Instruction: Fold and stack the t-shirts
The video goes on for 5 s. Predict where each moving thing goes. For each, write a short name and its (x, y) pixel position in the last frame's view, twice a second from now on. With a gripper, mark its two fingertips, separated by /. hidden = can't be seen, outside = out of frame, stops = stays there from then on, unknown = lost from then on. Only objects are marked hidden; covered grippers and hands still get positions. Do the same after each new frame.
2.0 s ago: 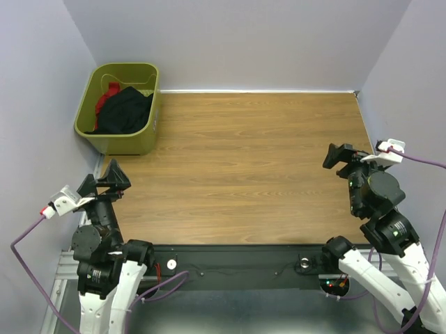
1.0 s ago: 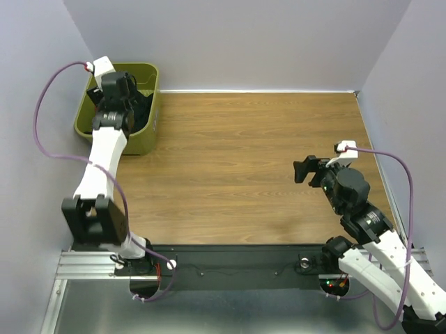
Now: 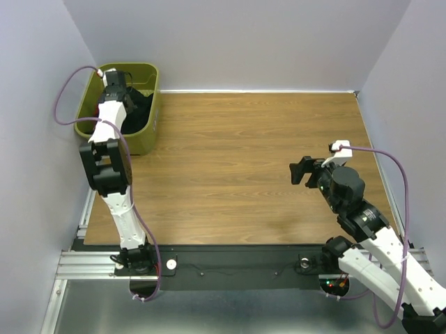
black t-shirt: (125, 111) (156, 103) (226, 98) (302, 128) (282, 179) (280, 184) (280, 184) (281, 181) (284, 174) stops
robot's left gripper: (126, 111)/(126, 111) (151, 42)/(151, 42) (282, 49)/(282, 49) (300, 56)/(300, 56) (213, 134)/(213, 134) (196, 140)/(213, 140) (214, 162)/(229, 165) (226, 167)/(237, 170) (232, 174)/(235, 176) (235, 178)/(239, 179) (207, 154)/(223, 156)
robot's right gripper: (292, 162)/(315, 162) (291, 163)/(314, 162) (303, 158)/(326, 160) (318, 155)/(342, 160) (299, 159)/(323, 161) (287, 173)/(308, 174) (289, 173)/(308, 175) (284, 172)/(299, 172) (295, 153)/(295, 153) (304, 109)/(320, 110) (297, 155)/(314, 160)

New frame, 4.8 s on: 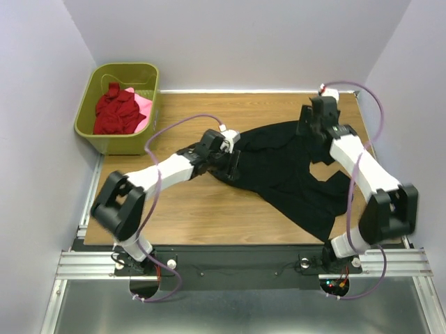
black t-shirt: (286, 171) (286, 171) (285, 170) (285, 164) (277, 164) (266, 174) (268, 173) (269, 169) stops
robot's left gripper: (228, 172)/(239, 176) (193, 162)/(209, 162) (196, 160)/(211, 160) (208, 159)/(208, 159) (196, 155)/(196, 155) (191, 182)/(191, 182) (206, 157)/(207, 157) (232, 160)/(246, 160) (190, 147)/(206, 144) (200, 161)/(212, 157) (207, 155)/(215, 153)
robot's right gripper: (304, 128)/(322, 131) (291, 181)/(306, 187) (291, 182)/(305, 189) (294, 175)/(307, 181) (299, 159)/(312, 165) (293, 167)/(307, 174) (295, 167)/(309, 173) (296, 164)/(309, 170) (291, 165)/(305, 171) stops

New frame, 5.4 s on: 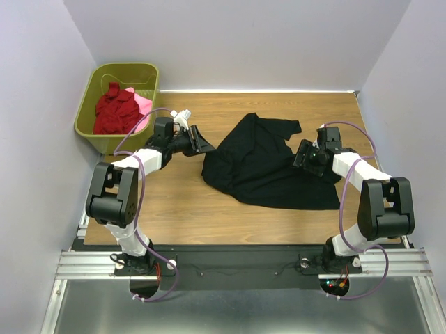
black t-shirt: (270, 168) (270, 168) (269, 167) (263, 157) (261, 154) (261, 154) (261, 154) (261, 155) (259, 144) (262, 120) (248, 120)
robot's left gripper: (209, 150)/(214, 148) (210, 152)/(213, 152) (204, 150)/(204, 150) (175, 146)/(175, 146) (179, 156)/(179, 156) (179, 154)/(179, 154) (178, 154)/(178, 154) (178, 154)/(178, 154) (175, 141)/(175, 141) (144, 46)/(144, 46) (90, 45)/(90, 45)
robot's right gripper: (290, 165)/(303, 171) (290, 165)/(303, 171) (290, 171)/(303, 176) (286, 148)/(300, 155) (327, 168)/(339, 176) (327, 186)/(335, 193) (327, 188)/(335, 195) (331, 188)/(334, 191) (340, 166)/(340, 166) (394, 70)/(394, 70) (443, 65)/(443, 65)

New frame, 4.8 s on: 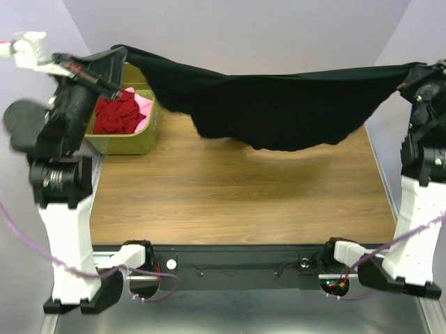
black t-shirt: (266, 104) (226, 143) (256, 175) (257, 189) (259, 186) (262, 182) (263, 182) (264, 185) (265, 190) stops
robot's left gripper: (122, 46)/(122, 46) (61, 35)/(61, 35) (166, 70)/(166, 70) (191, 95)/(191, 95) (193, 86)/(193, 86) (198, 107)/(198, 107) (197, 101)/(197, 101) (201, 126)/(201, 126) (205, 136)/(205, 136) (207, 159)/(207, 159) (207, 176)/(209, 172)
robot's right gripper: (423, 65)/(423, 65) (441, 61)/(441, 61) (367, 91)/(367, 91) (338, 130)/(338, 130) (343, 114)/(343, 114) (341, 105)/(341, 105) (340, 112)/(340, 112) (348, 112)/(348, 112) (351, 123)/(351, 123) (349, 140)/(349, 140) (344, 149)/(349, 153)

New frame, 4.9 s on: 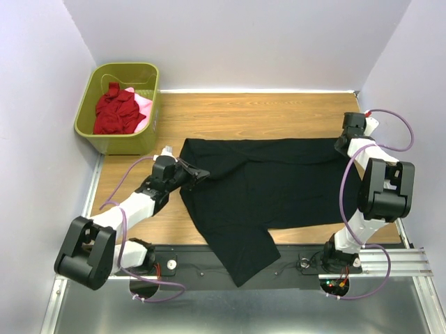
robot's left gripper: (208, 173)/(208, 172) (190, 167)/(202, 156) (185, 147)/(195, 141) (193, 146)/(195, 145) (194, 146)/(194, 146) (192, 156)/(192, 156) (192, 149)/(192, 149) stops
robot's right gripper: (345, 150)/(348, 151) (338, 141)/(349, 150) (329, 130)/(340, 138) (325, 138)/(335, 145) (325, 138)/(335, 145) (328, 139)/(338, 145) (333, 143)/(342, 149) (354, 160)/(359, 165) (350, 161)/(354, 166) stops

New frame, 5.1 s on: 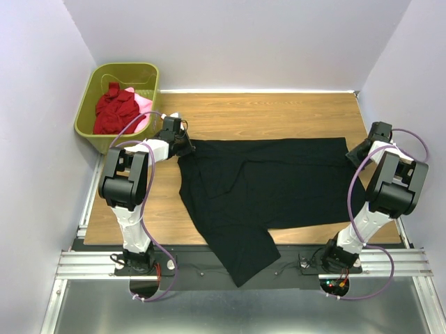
robot's right gripper: (349, 161)/(353, 166) (358, 166)/(364, 174) (355, 161)/(359, 167) (352, 164)/(356, 170) (350, 165)/(353, 170) (351, 163)/(351, 163) (358, 147)/(358, 147) (351, 120)/(351, 120) (350, 110)/(350, 110) (348, 125)/(348, 125) (359, 129)/(359, 129)

